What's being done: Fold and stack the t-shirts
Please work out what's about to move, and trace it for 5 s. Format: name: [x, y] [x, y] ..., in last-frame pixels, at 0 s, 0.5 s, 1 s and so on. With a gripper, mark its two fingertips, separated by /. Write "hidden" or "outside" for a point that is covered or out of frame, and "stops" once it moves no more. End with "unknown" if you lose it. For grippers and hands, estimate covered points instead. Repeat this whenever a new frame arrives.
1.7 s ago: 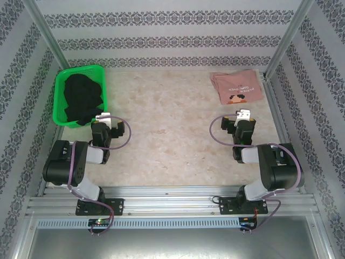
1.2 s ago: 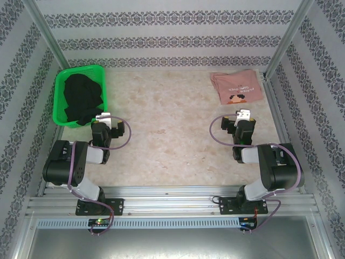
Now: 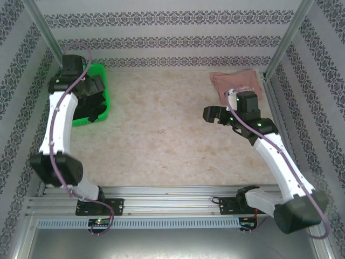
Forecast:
black t-shirt: [86, 99] [86, 99] [86, 97] [96, 86] [122, 74] [145, 79] [156, 102] [158, 113] [158, 114] [160, 114] [172, 117]
robot's left gripper: [77, 93]/[98, 85] [84, 112]/[101, 106] [96, 115]/[96, 115] [81, 34]/[82, 33] outside [168, 2]/[168, 2] [214, 68]/[215, 67] [167, 73]/[182, 66] [122, 119]/[137, 109] [118, 121]/[133, 112] [108, 122]/[124, 113]
robot's right gripper: [205, 112]/[223, 113] [191, 113]/[207, 113] [189, 114]/[205, 114] [187, 108]/[203, 109] [191, 105]/[207, 108] [203, 100]/[217, 104] [205, 106]/[219, 111] [199, 122]/[213, 126] [194, 138]/[205, 140] [195, 131]/[199, 132] [206, 104]/[207, 104]

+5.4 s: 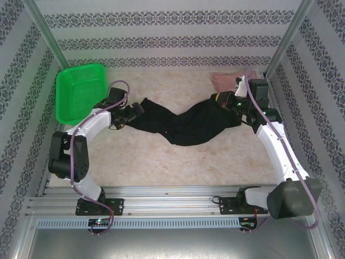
black t-shirt: [186, 122] [187, 124] [187, 125] [187, 125] [186, 117] [179, 106] [168, 100] [157, 93] [155, 104] [172, 126] [173, 127]
robot's left gripper: [125, 122]/[140, 112] [134, 125]/[149, 115] [158, 109]/[173, 106] [171, 118]/[183, 120] [184, 105]/[184, 105] [155, 38]/[155, 38] [134, 29]/[134, 29] [127, 30]/[127, 30] [158, 35]/[158, 35] [176, 78]/[176, 78] [163, 91]/[177, 88]
robot's right gripper: [217, 97]/[217, 97] [223, 126]/[223, 126] [229, 140]/[230, 141] [227, 138]/[228, 139] [226, 126]/[227, 127] [249, 74]/[249, 74] [258, 65]/[259, 65] [237, 94]/[238, 94] [226, 115]/[232, 122] [194, 121]/[202, 126] [184, 121]/[192, 125]

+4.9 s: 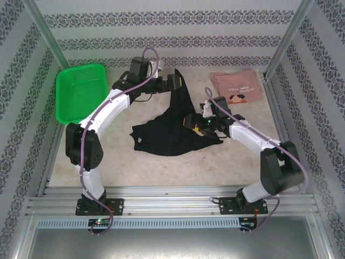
black t-shirt: [172, 127] [173, 128] [173, 128] [171, 133] [170, 134] [170, 134] [170, 134] [170, 134] [170, 133] [171, 125] [180, 89]
robot's left gripper: [166, 86]/[180, 83] [166, 126]/[181, 125] [157, 133]/[157, 133] [133, 127]/[140, 126] [143, 111]/[155, 108] [147, 146]/[156, 141] [150, 142]/[158, 137] [157, 134]/[159, 132] [155, 113]/[155, 113] [152, 118]/[152, 118] [143, 114]/[143, 114]
robot's right gripper: [184, 124]/[193, 128] [180, 106]/[188, 111] [182, 117]/[190, 122] [184, 133]/[191, 136] [182, 127]/[194, 131] [190, 121]/[204, 125] [193, 120]/[206, 124] [193, 120]/[206, 125] [191, 102]/[203, 108] [187, 97]/[198, 102] [189, 99]/[190, 99]

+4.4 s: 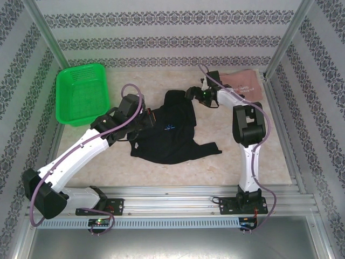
black t-shirt: [170, 133] [178, 96] [186, 60] [193, 63] [184, 118] [182, 118] [183, 115] [183, 112] [181, 113] [174, 118] [171, 120]
robot's left gripper: [152, 118]/[152, 118] [146, 117]/[146, 117] [132, 51]/[133, 51] [123, 52]/[123, 52] [140, 144]/[140, 144] [140, 147]/[140, 147] [138, 145]/[138, 145] [137, 144]/[137, 144] [121, 104]/[121, 104] [118, 128]/[118, 128] [120, 145]/[120, 144]
robot's right gripper: [188, 96]/[199, 101] [186, 102]/[187, 102] [220, 28]/[221, 28] [235, 40]/[236, 41] [225, 130]/[234, 136] [212, 120]/[222, 128] [200, 123]/[211, 127] [210, 139]/[213, 139] [209, 90]/[209, 90] [195, 136]/[198, 136] [207, 134]/[217, 138]

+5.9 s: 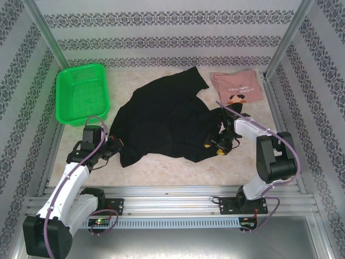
black t-shirt: [171, 120] [171, 120] [171, 120] [171, 120] [171, 120] [170, 120] [170, 119] [175, 113] [186, 99] [185, 84] [183, 94]
robot's left gripper: [121, 144]/[122, 144] [121, 144]/[122, 144] [122, 142]/[122, 142] [121, 145]/[122, 144] [121, 152]/[121, 151] [121, 151]/[121, 151] [121, 151]/[121, 151] [121, 150]/[122, 150] [117, 101]/[118, 101] [96, 48]/[96, 47] [99, 19]/[99, 19]
robot's right gripper: [207, 147]/[217, 152] [211, 148]/[212, 149] [205, 124]/[211, 128] [186, 132]/[196, 135] [182, 135]/[192, 137] [185, 138]/[189, 139] [189, 130]/[189, 131] [194, 122]/[194, 122] [232, 77]/[233, 77] [278, 47]/[279, 47] [280, 30]/[281, 30]

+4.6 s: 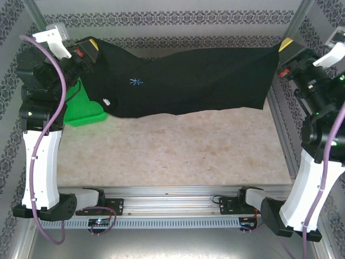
black t-shirt: [181, 80] [183, 97] [178, 68] [170, 45] [171, 91] [168, 119] [168, 122] [167, 120] [167, 118] stops
robot's left gripper: [93, 41]/[93, 41] [105, 16]/[106, 16] outside outside [115, 113]/[115, 113] [109, 152]/[109, 151] [105, 154]/[105, 154] [108, 128]/[109, 128] [109, 123]/[109, 123] [107, 121]/[108, 121] [110, 114]/[111, 114]
robot's right gripper: [286, 41]/[286, 41] [273, 27]/[273, 27] [260, 5]/[261, 5] [286, 4]/[286, 4] [245, 111]/[245, 111] [240, 144]/[240, 144] [241, 156]/[241, 156] [236, 138]/[236, 138] [233, 134]/[233, 135] [230, 132]/[230, 132] [226, 132]/[227, 132]

